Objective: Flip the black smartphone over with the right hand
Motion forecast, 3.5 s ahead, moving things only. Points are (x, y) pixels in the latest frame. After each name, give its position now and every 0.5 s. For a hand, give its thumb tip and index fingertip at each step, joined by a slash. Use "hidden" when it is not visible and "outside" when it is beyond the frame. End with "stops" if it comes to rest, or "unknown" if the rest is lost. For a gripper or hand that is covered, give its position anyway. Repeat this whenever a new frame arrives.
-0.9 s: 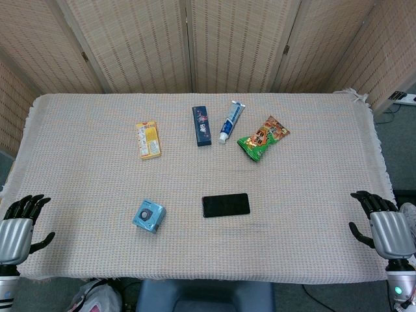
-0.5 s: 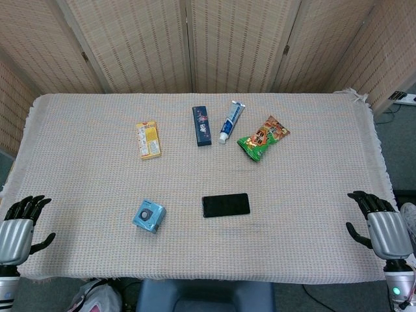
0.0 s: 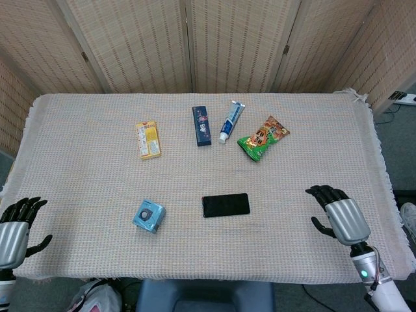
left robot hand: (51, 236)/(47, 201) (45, 240)/(40, 206) (43, 242)/(38, 208) (42, 242)/(37, 209) (41, 243)/(36, 210) stops
right robot hand: (312, 218)/(306, 190) (261, 222)/(248, 193) (239, 219)/(226, 193) (236, 220)/(223, 194) (234, 218)/(223, 194) (232, 213)/(224, 194) (235, 201)/(228, 194) (236, 188)/(231, 185)

